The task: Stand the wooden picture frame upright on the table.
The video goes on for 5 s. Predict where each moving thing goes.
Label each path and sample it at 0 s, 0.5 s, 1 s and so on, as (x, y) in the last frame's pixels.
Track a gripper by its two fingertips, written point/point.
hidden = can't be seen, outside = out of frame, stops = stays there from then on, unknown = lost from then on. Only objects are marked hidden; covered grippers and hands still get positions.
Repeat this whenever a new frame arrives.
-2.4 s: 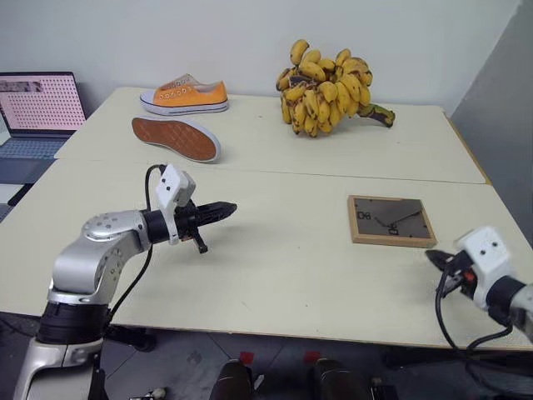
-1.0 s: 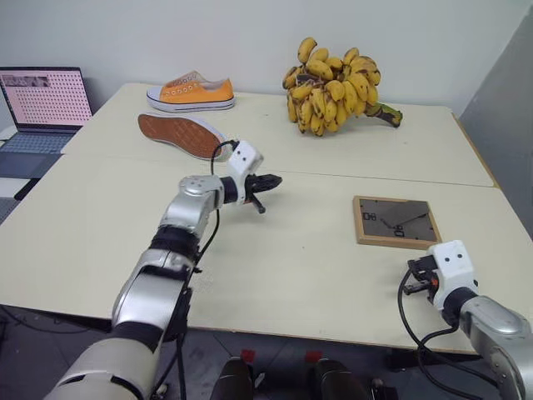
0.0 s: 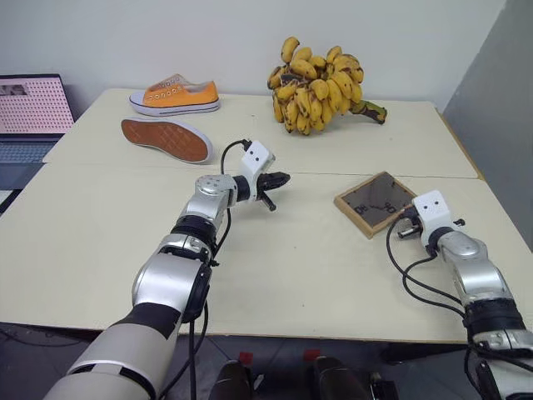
wooden picture frame: (377, 204) (380, 202) (375, 200) (348, 195) (324, 192) (317, 192) (317, 193) (317, 193) (317, 193) (316, 196) (315, 200)
left gripper: (290, 176)/(290, 178) (291, 173)/(291, 176) (291, 170)/(291, 172) (293, 169)/(293, 171) (282, 182)/(282, 184) (284, 193)/(284, 196) (283, 208)/(283, 210) (273, 200)/(273, 202) (291, 193)/(291, 195) (289, 195)/(289, 198) (288, 198)/(288, 201)
right gripper: (404, 212)/(406, 210) (413, 209)/(415, 206) (408, 200)/(411, 197) (378, 194)/(381, 192) (350, 196)/(352, 194) (342, 199)/(344, 197) (341, 210)/(343, 208) (352, 208)/(355, 205) (364, 204)/(366, 202) (352, 209)/(354, 207) (340, 214)/(342, 212)

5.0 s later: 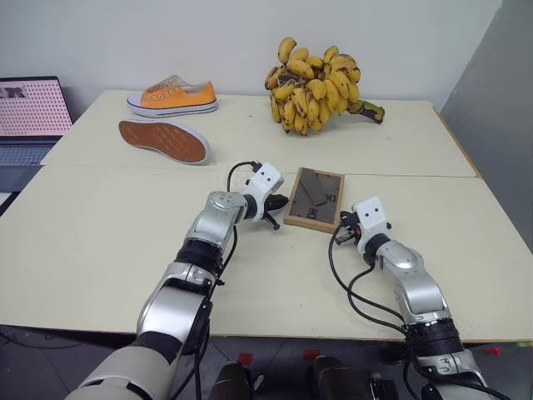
wooden picture frame: (315, 200) (315, 210) (316, 220) (316, 225) (316, 226) (314, 226) (308, 225) (290, 216) (288, 212) (293, 207) (281, 134)
left gripper: (288, 198)/(288, 201) (287, 215)/(287, 217) (287, 230)/(287, 233) (270, 233)/(270, 235) (272, 216)/(272, 218) (283, 237)/(283, 240) (291, 237)/(285, 244) (294, 232)/(288, 237) (293, 225)/(287, 231) (297, 221)/(290, 227) (280, 168)/(274, 172)
right gripper: (340, 214)/(342, 212) (342, 221)/(345, 219) (345, 229)/(348, 227) (354, 249)/(357, 247) (373, 241)/(376, 239) (349, 234)/(351, 231) (337, 231)/(339, 229) (318, 233)/(320, 230) (319, 232)/(322, 229) (320, 229)/(322, 227) (371, 198)/(377, 195)

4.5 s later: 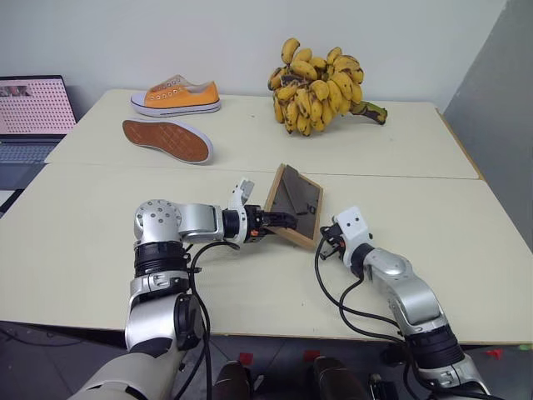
wooden picture frame: (293, 207) (283, 133) (315, 127) (319, 124) (315, 114) (311, 110) (312, 161) (307, 157) (314, 160) stops
left gripper: (297, 221)/(291, 227) (281, 168)/(276, 172) (306, 168)/(299, 172) (310, 166)/(304, 170) (309, 153)/(303, 157) (304, 149)/(298, 154) (302, 194)/(296, 196) (300, 189)/(293, 191) (307, 191)/(300, 194) stops
right gripper: (320, 229)/(322, 227) (368, 194)/(375, 190) (316, 128)/(339, 116) (306, 116)/(337, 104) (321, 119)/(348, 111) (360, 163)/(395, 141) (371, 146)/(363, 171) (353, 140)/(338, 173) (349, 137)/(343, 170) (347, 143)/(346, 163) (345, 144)/(345, 165)

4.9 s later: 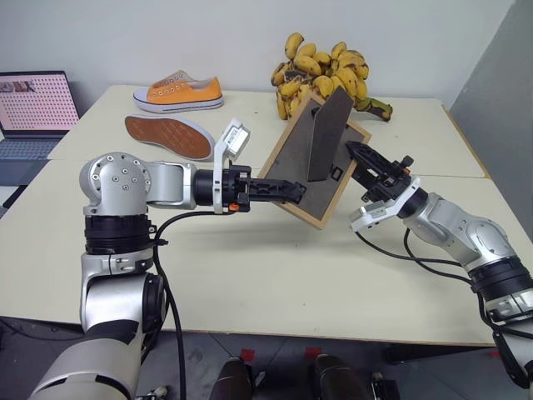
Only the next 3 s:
wooden picture frame: (314, 160) (310, 163) (304, 162) (303, 160) (283, 142) (275, 190) (279, 203)
left gripper: (306, 190)/(298, 193) (306, 193)/(291, 197) (299, 192)/(283, 195) (268, 192)/(257, 184) (214, 218)/(196, 200) (206, 223)/(185, 202) (226, 213)/(204, 191)
right gripper: (346, 143)/(346, 164) (343, 147)/(343, 166) (339, 143)/(339, 163) (336, 145)/(335, 163) (298, 175)/(309, 169) (279, 227)/(294, 217) (293, 250)/(304, 236)

